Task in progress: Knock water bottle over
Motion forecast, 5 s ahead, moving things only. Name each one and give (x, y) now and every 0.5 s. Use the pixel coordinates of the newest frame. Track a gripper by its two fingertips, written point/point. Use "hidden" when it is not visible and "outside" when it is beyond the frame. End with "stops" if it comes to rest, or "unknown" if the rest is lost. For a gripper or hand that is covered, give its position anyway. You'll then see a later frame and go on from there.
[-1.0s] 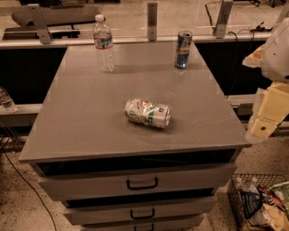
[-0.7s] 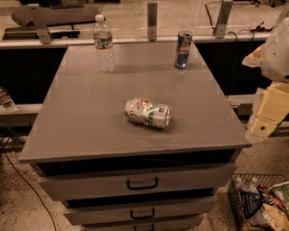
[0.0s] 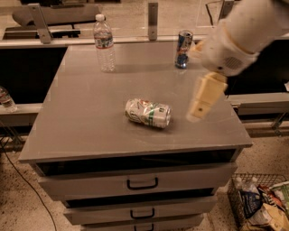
clear plastic water bottle: (104, 45) (104, 45) (104, 45) (104, 45) (104, 45) (104, 45) (104, 45) (104, 45) (106, 45) (111, 35) (116, 31)
robot gripper with yellow fingers: (192, 118)/(190, 54) (157, 100)/(157, 39) (144, 87)/(147, 28) (130, 81)/(142, 28) (116, 75)/(137, 28) (102, 66)/(128, 26) (93, 58)/(115, 24) (90, 52)/(107, 26) (95, 46)/(106, 30) (100, 38)/(110, 21) (106, 37)/(113, 19)

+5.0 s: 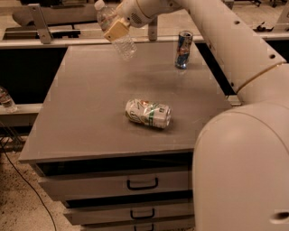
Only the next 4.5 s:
clear plastic water bottle: (116, 31) (119, 46) (118, 67) (114, 73) (110, 74) (108, 75) (110, 76) (111, 73) (110, 69) (111, 69)
robot gripper with yellow fingers: (106, 37)/(113, 19) (110, 53)/(114, 34) (112, 74)/(113, 53) (108, 83)/(109, 60) (103, 86)/(104, 62) (101, 89)/(100, 60) (103, 90)/(97, 54) (107, 88)/(103, 47) (117, 80)/(119, 39) (126, 78)/(133, 34)

